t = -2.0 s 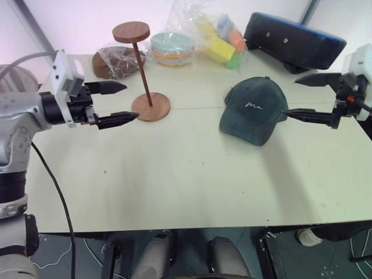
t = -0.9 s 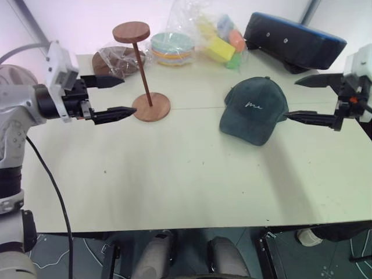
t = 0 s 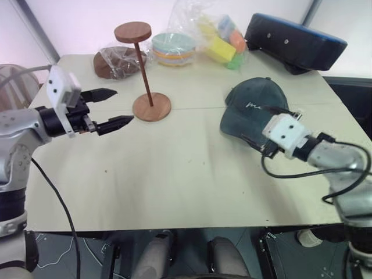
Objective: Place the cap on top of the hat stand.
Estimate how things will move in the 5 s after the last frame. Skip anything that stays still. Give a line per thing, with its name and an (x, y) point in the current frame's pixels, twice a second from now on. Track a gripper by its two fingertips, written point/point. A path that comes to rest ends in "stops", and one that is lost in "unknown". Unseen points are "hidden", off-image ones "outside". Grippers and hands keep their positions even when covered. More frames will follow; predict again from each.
dark teal baseball cap: (253, 110) (253, 110) (253, 110) (253, 110) (253, 110) (258, 114) (258, 114) (258, 114) (258, 114) (250, 112) (249, 86)
left gripper: (117, 92)/(134, 117) (115, 98)/(131, 123) (113, 103)/(128, 130) (114, 113)/(126, 140) (113, 114)/(126, 142) (112, 114)/(126, 142) (112, 111)/(126, 140) (112, 109)/(126, 139) (112, 109)/(126, 138) (114, 110)/(128, 138) (113, 110)/(128, 134)
right gripper: (261, 107)/(239, 135) (261, 121)/(239, 145) (261, 135)/(239, 155) (258, 134)/(238, 152) (260, 124)/(242, 140) (270, 126)/(254, 142) (274, 127)/(257, 143) (277, 128)/(259, 144) (263, 138)/(260, 142) (264, 137)/(262, 140) (271, 109)/(269, 113)

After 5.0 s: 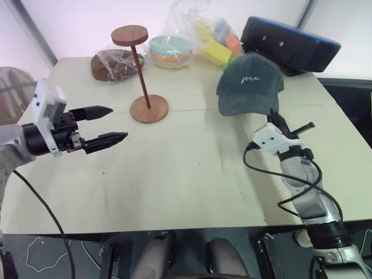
dark teal baseball cap: (249, 86) (234, 40) (190, 11) (154, 4) (126, 14) (112, 28) (126, 37) (129, 55) (131, 65) stops
left gripper: (113, 110)/(128, 134) (112, 111)/(128, 131) (116, 111)/(131, 129) (116, 110)/(133, 128) (116, 110)/(133, 128) (114, 112)/(131, 129) (101, 108)/(120, 128) (82, 100)/(103, 120) (74, 97)/(96, 118) (66, 85)/(89, 106) (66, 81)/(88, 103)
right gripper: (271, 109)/(269, 113) (260, 71)/(256, 75) (223, 42)/(219, 48) (192, 30)/(188, 36) (164, 45)/(161, 51) (151, 57)/(148, 63) (159, 63)/(157, 68) (164, 60)/(154, 77) (175, 88)/(162, 115) (217, 56)/(197, 84) (211, 62)/(189, 74)

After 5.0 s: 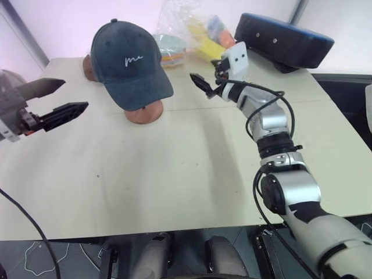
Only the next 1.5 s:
left gripper: (66, 81)/(88, 103) (58, 78)/(82, 101) (55, 84)/(77, 108) (60, 90)/(80, 113)
right gripper: (211, 62)/(189, 74) (198, 68)/(179, 79) (209, 51)/(193, 71) (219, 67)/(210, 94)

